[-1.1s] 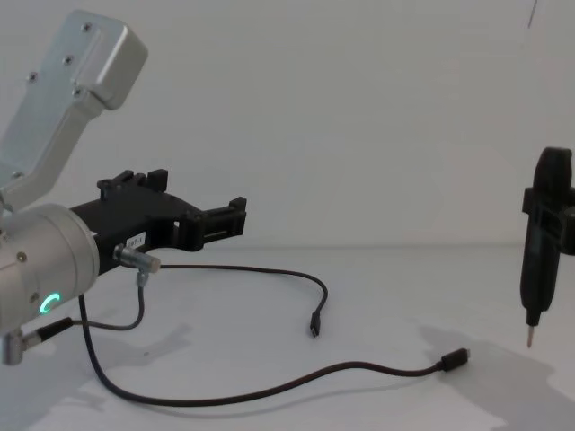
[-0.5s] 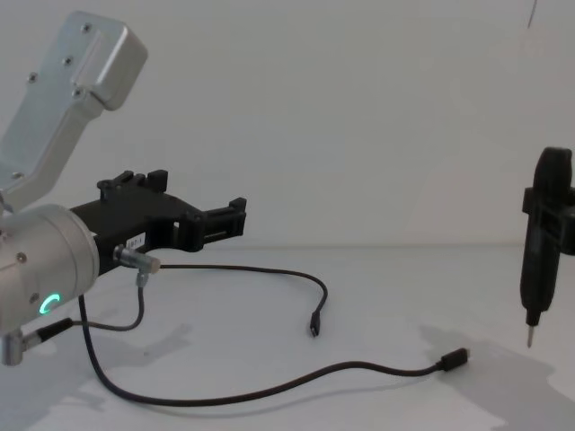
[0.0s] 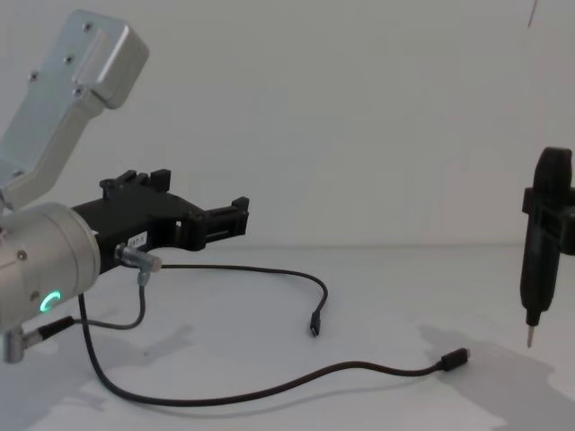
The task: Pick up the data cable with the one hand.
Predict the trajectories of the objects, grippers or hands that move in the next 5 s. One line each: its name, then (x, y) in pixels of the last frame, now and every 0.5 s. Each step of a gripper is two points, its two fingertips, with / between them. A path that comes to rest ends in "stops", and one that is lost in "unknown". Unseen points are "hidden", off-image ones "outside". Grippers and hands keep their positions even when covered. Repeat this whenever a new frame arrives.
left gripper: (243, 207)/(164, 178) (265, 190)/(190, 162) (285, 175)/(220, 147) (300, 194)/(245, 167) (322, 233)/(269, 206) (344, 274)/(291, 241) (363, 316)/(307, 277) (374, 341)/(316, 299) (379, 356)/(321, 313) (384, 371)/(325, 327) (383, 376)/(331, 337)

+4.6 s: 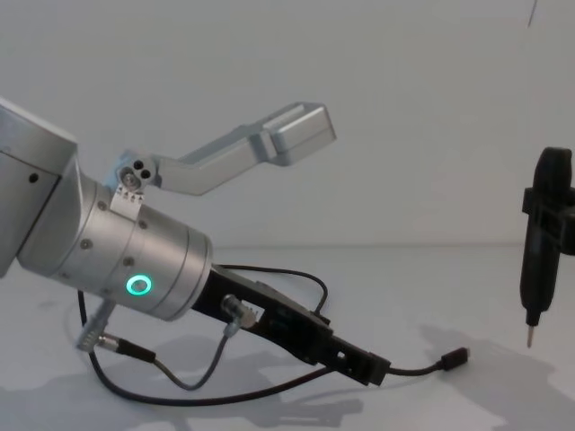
black data cable: (241, 344) (241, 344) (241, 344) (235, 340) (234, 334) (236, 326) (238, 320) (240, 317) stops
black test pen: (544, 239) (544, 239) (544, 239) (544, 239) (539, 216) (532, 179) (526, 157) (521, 144) (514, 152) (506, 166) (499, 178)
left gripper: (385, 374)/(326, 330) (383, 377)/(332, 339) (381, 380)/(338, 348) (364, 370)/(348, 354) (359, 355)/(354, 345) (363, 337)/(357, 325) (363, 324)/(358, 312) (362, 316)/(357, 303) stops
right gripper: (541, 213)/(527, 200) (541, 213)/(527, 200) (541, 213)/(527, 200) (541, 213)/(527, 200) (537, 188)/(524, 177) (529, 147)/(518, 139) (523, 122)/(513, 116) (518, 108)/(509, 102) (511, 117)/(502, 112) (503, 132)/(495, 126) (496, 145)/(489, 139)

